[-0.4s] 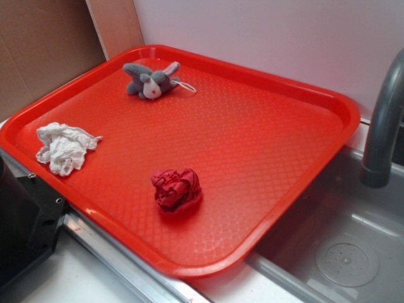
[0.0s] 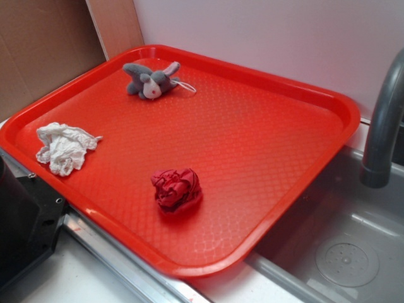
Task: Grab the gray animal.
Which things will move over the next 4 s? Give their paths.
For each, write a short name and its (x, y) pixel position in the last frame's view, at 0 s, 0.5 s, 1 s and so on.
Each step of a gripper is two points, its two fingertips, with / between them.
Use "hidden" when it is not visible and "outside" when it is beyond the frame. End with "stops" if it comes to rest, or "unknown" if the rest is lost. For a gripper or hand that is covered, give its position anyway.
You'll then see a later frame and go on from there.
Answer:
gray plush bunny: (150, 81) (149, 81) (148, 81) (141, 85) (130, 90) (131, 91) (131, 91) (139, 89) (154, 87)
robot's right gripper: outside (91, 26)/(107, 41) (153, 56)/(161, 75) (132, 90)/(134, 113) (120, 98)/(124, 124) (92, 103)/(103, 125) (115, 78)/(126, 99) (126, 81)/(136, 107) (158, 89)/(160, 112)

